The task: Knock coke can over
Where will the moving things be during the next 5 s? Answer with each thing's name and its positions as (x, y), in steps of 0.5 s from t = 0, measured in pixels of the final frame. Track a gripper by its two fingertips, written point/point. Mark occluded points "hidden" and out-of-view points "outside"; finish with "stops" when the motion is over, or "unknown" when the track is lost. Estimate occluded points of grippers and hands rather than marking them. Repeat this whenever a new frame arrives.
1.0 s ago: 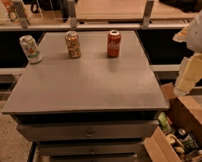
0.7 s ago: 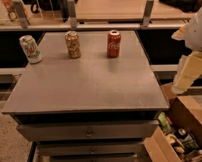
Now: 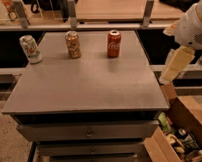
red coke can: (114, 44) (114, 44) (114, 44) (114, 44) (114, 44) (114, 44) (114, 44) (113, 44) (109, 45) (108, 42) (110, 39)
robot gripper: (163, 82)/(164, 32) (149, 73)/(154, 30) (140, 64)/(149, 27) (132, 58)/(144, 26) (126, 57)/(138, 28) (120, 57)/(132, 30) (113, 58)/(127, 32) (108, 56)/(120, 35) (104, 48)/(108, 39) (103, 45)/(107, 36) (105, 43)/(109, 34)

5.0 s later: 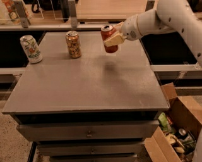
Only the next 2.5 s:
red coke can: (110, 39) (117, 38) (120, 42) (123, 47) (128, 51) (125, 52)
robot gripper: (105, 43)/(109, 34) (113, 46)/(116, 34) (117, 51)/(119, 39) (121, 56)/(122, 44) (125, 61)/(126, 49) (124, 61)/(124, 50)

